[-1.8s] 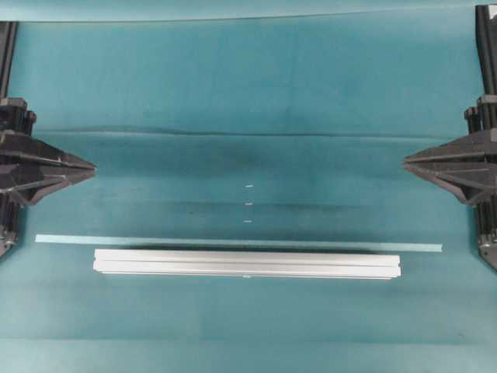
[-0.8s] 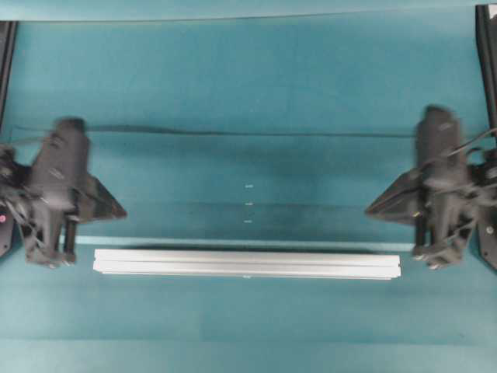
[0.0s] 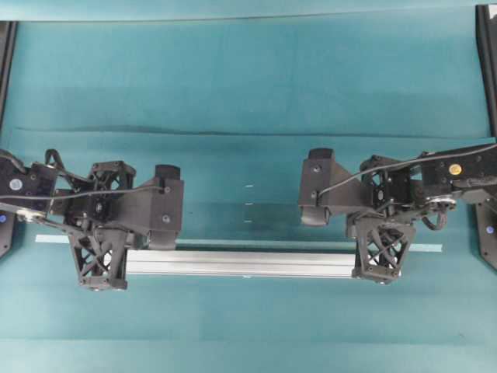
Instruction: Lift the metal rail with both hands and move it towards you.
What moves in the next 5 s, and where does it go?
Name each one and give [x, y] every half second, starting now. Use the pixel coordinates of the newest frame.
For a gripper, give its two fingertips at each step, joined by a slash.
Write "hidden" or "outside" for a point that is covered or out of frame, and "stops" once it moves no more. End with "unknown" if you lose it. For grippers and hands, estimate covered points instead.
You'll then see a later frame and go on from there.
silver metal rail: [247, 263] [247, 263] [247, 263] [247, 263] [247, 263] [247, 263] [247, 262] [247, 259] [248, 256] [247, 240] [247, 220]
robot's left gripper: [159, 243]/[159, 243] [160, 227]/[158, 261] [161, 225]/[159, 283] [167, 231]/[165, 287] [175, 236]/[172, 290] [172, 241]/[169, 292] [174, 243]/[171, 292] [174, 260]/[173, 276] [172, 258]/[171, 275] [164, 241]/[163, 260] [153, 209]/[153, 231]
robot's right gripper: [345, 240]/[345, 240] [343, 267]/[344, 234] [343, 287]/[344, 234] [332, 291]/[333, 239] [336, 293]/[337, 242] [334, 293]/[335, 244] [333, 292]/[334, 246] [335, 280]/[335, 261] [339, 278]/[340, 259] [349, 262]/[349, 241] [362, 240]/[362, 216]

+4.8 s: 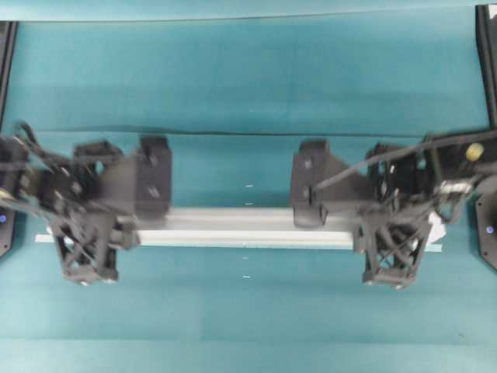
silver metal rail: [247, 228] [247, 211] [248, 194] [248, 194] [248, 207] [248, 218] [248, 221] [248, 224] stops
robot's left gripper: [157, 221]/[157, 241] [139, 192]/[139, 215] [126, 182]/[126, 206] [140, 181]/[141, 203] [155, 199]/[156, 218] [169, 213]/[170, 230] [168, 219]/[169, 236] [168, 219]/[169, 235] [169, 219]/[170, 235] [169, 220]/[170, 235] [174, 220]/[174, 236]
robot's right gripper: [356, 250]/[357, 227] [374, 230]/[374, 205] [372, 223]/[373, 197] [368, 223]/[369, 198] [349, 228]/[351, 207] [340, 238]/[342, 219] [334, 243]/[336, 224] [330, 244]/[332, 226] stops

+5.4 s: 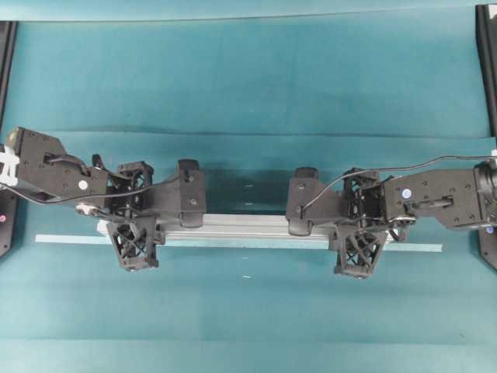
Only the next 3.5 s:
robot's left gripper: [174, 220]/[175, 236] [172, 203]/[177, 250] [167, 195]/[169, 245] [151, 171]/[150, 229] [128, 160]/[125, 222] [109, 147]/[104, 213] [75, 130]/[66, 201] [67, 126]/[57, 198]
robot's right gripper: [330, 245]/[332, 226] [326, 264]/[334, 219] [319, 260]/[327, 212] [328, 245]/[334, 191] [347, 232]/[348, 174] [380, 223]/[377, 161] [417, 212]/[409, 146] [428, 210]/[420, 144]

